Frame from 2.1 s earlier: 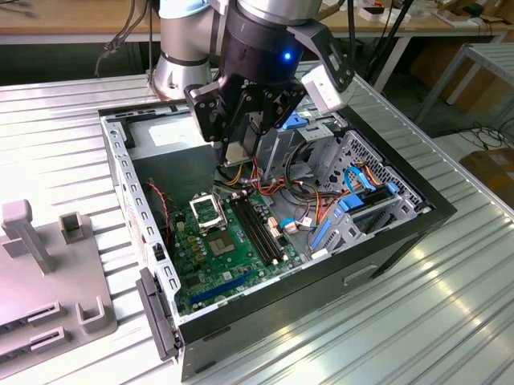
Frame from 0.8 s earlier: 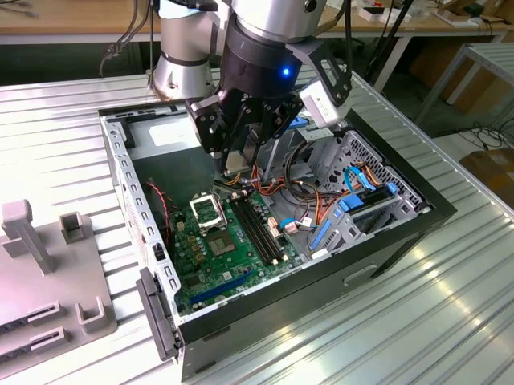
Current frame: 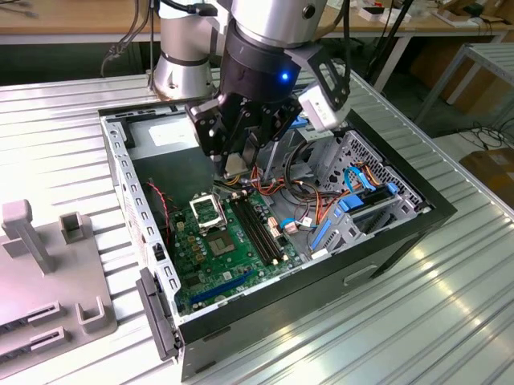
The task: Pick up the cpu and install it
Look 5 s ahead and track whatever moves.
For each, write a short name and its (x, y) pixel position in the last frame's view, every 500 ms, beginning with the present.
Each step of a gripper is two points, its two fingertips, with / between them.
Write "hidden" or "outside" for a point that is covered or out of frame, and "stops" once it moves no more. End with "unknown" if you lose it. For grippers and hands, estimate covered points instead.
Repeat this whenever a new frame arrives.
silver square CPU: (235, 164) (235, 166) (235, 167) (234, 169) (234, 170) (234, 172) (234, 173) stops
gripper: (245, 164)/(220, 170) (245, 166)/(219, 172) (245, 167)/(219, 173) (244, 169)/(219, 175) (244, 170)/(219, 177) (244, 172)/(219, 178) (244, 173)/(219, 180) stops

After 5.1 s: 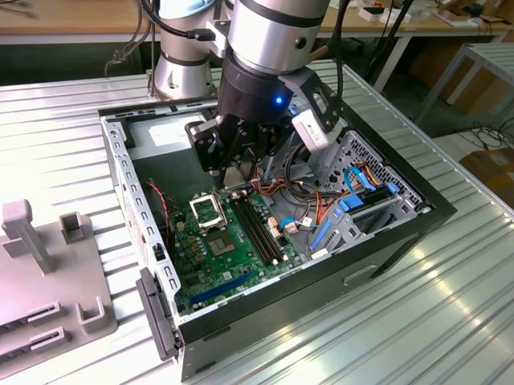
silver square CPU: (233, 177) (233, 178) (232, 179) (232, 182) (231, 184) (231, 185) stops
gripper: (243, 177)/(218, 184) (242, 178)/(218, 185) (242, 179)/(217, 186) (241, 181)/(217, 187) (241, 183)/(217, 190) (240, 185)/(216, 192) stops

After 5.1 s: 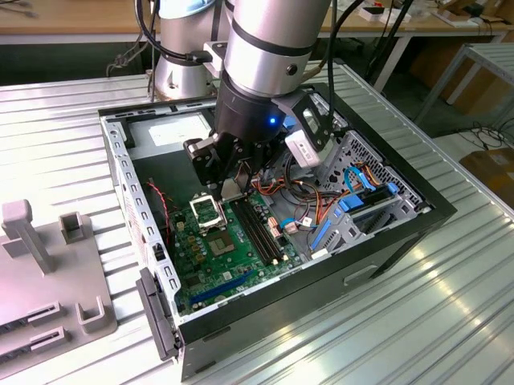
silver square CPU: (230, 189) (230, 190) (230, 192) (230, 195) (230, 196) stops
gripper: (240, 189)/(216, 195) (240, 189)/(216, 196) (239, 192)/(216, 198) (239, 194)/(216, 201) (239, 196)/(216, 203) stops

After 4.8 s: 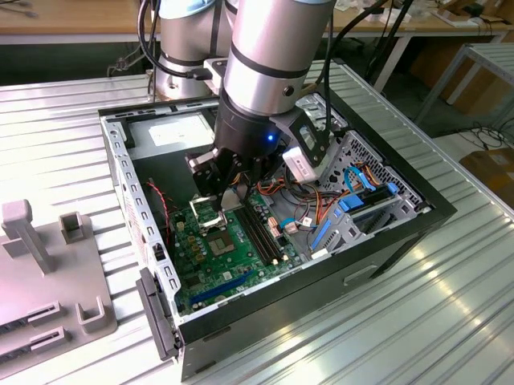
silver square CPU: (230, 200) (230, 200) (230, 200) (230, 201) (229, 204) (228, 208) (228, 213) (228, 216) (226, 220) (225, 225) (225, 228)
gripper: (239, 199)/(216, 206) (239, 199)/(216, 206) (239, 199)/(216, 206) (239, 200)/(216, 207) (238, 203)/(215, 210) (238, 207)/(215, 214) (238, 212)/(217, 218) (239, 215)/(216, 221) (237, 220)/(215, 226) (235, 224)/(214, 230) (234, 228)/(213, 235)

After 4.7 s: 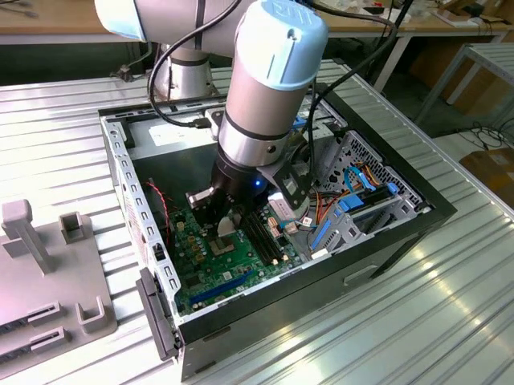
silver square CPU: (225, 227) (224, 229) (224, 230) (224, 231) (224, 233) (224, 235) (223, 237) (223, 239) stops
gripper: (235, 226)/(213, 232) (233, 229)/(213, 235) (233, 229)/(212, 235) (233, 229)/(212, 236) (233, 231)/(212, 237) (233, 233)/(212, 240) (233, 236)/(212, 242) (232, 237)/(211, 244) stops

